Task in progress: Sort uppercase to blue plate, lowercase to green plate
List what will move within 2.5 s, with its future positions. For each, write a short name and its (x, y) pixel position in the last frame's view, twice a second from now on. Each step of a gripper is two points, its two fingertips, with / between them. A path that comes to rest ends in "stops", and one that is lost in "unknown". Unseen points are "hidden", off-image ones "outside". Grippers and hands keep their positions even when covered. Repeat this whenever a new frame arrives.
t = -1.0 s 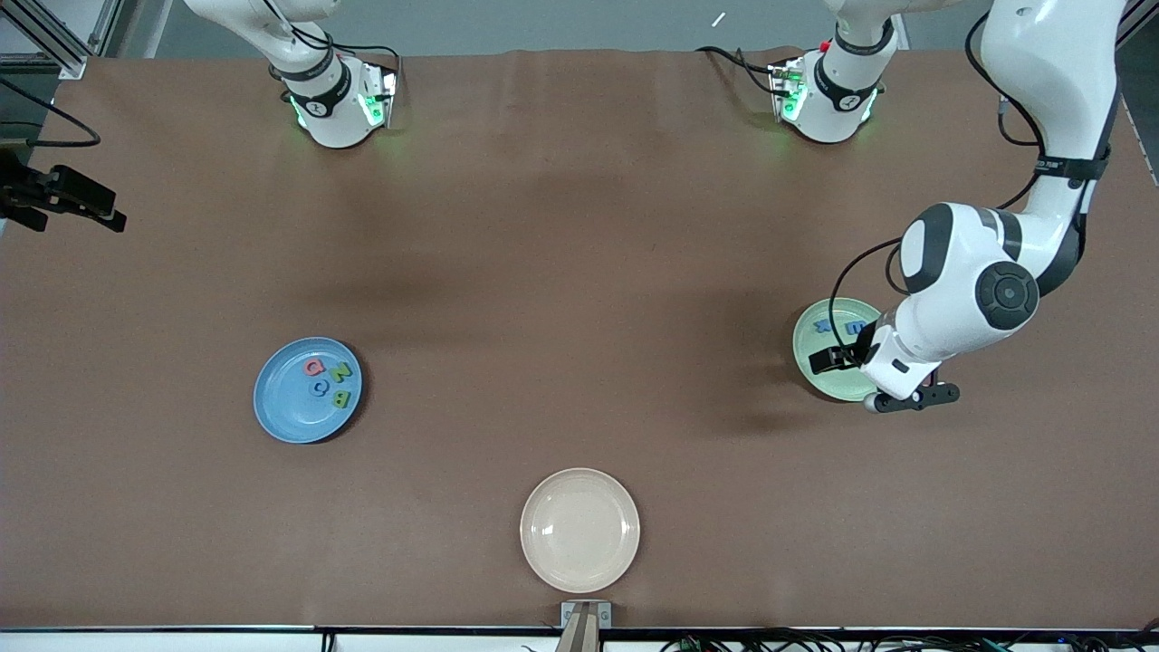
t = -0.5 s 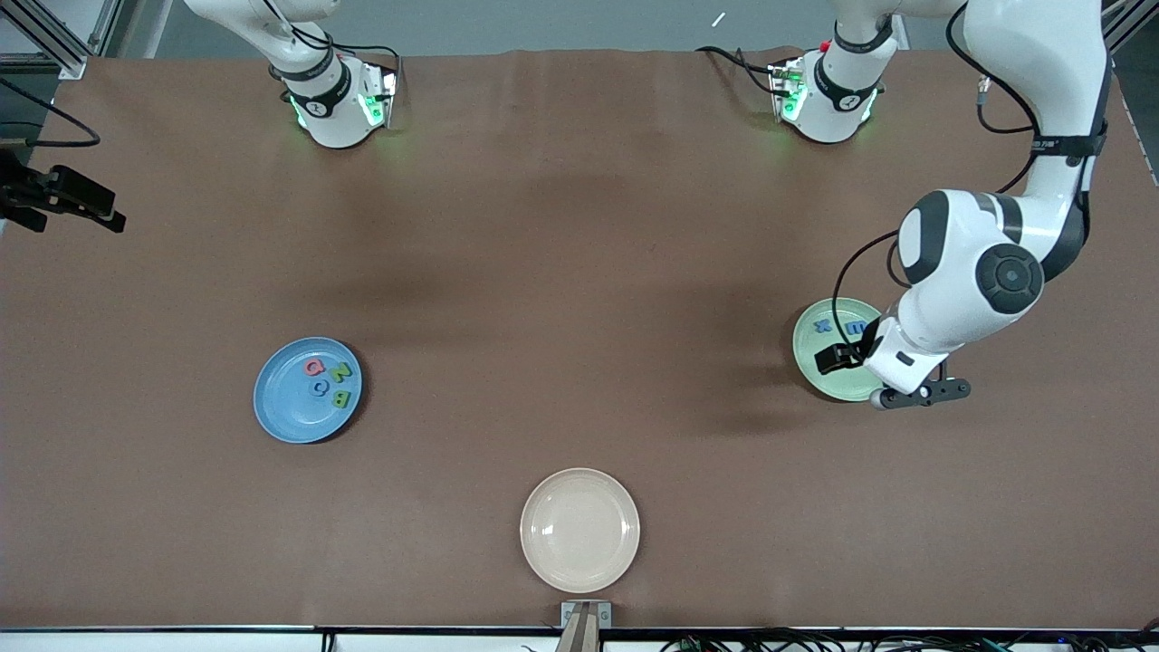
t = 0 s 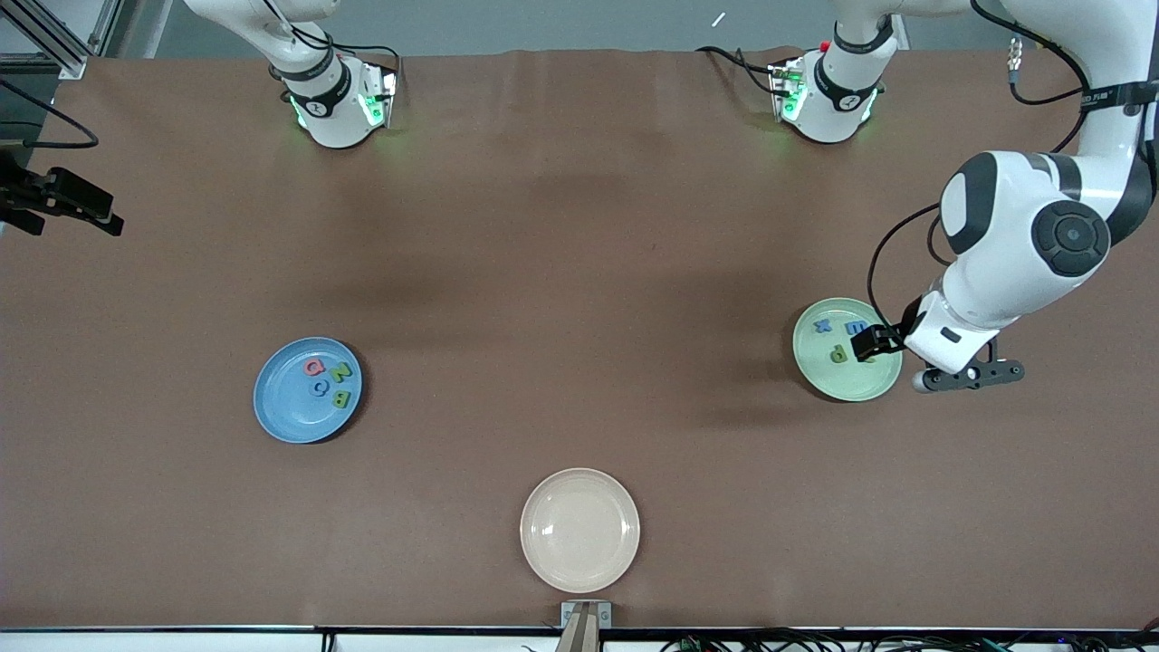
robot's left gripper: (861, 357)/(916, 351) (894, 349)/(951, 344) (950, 307)/(1015, 304) (994, 243)/(1068, 240) (1020, 223)/(1100, 222) (1009, 245)/(1088, 246)

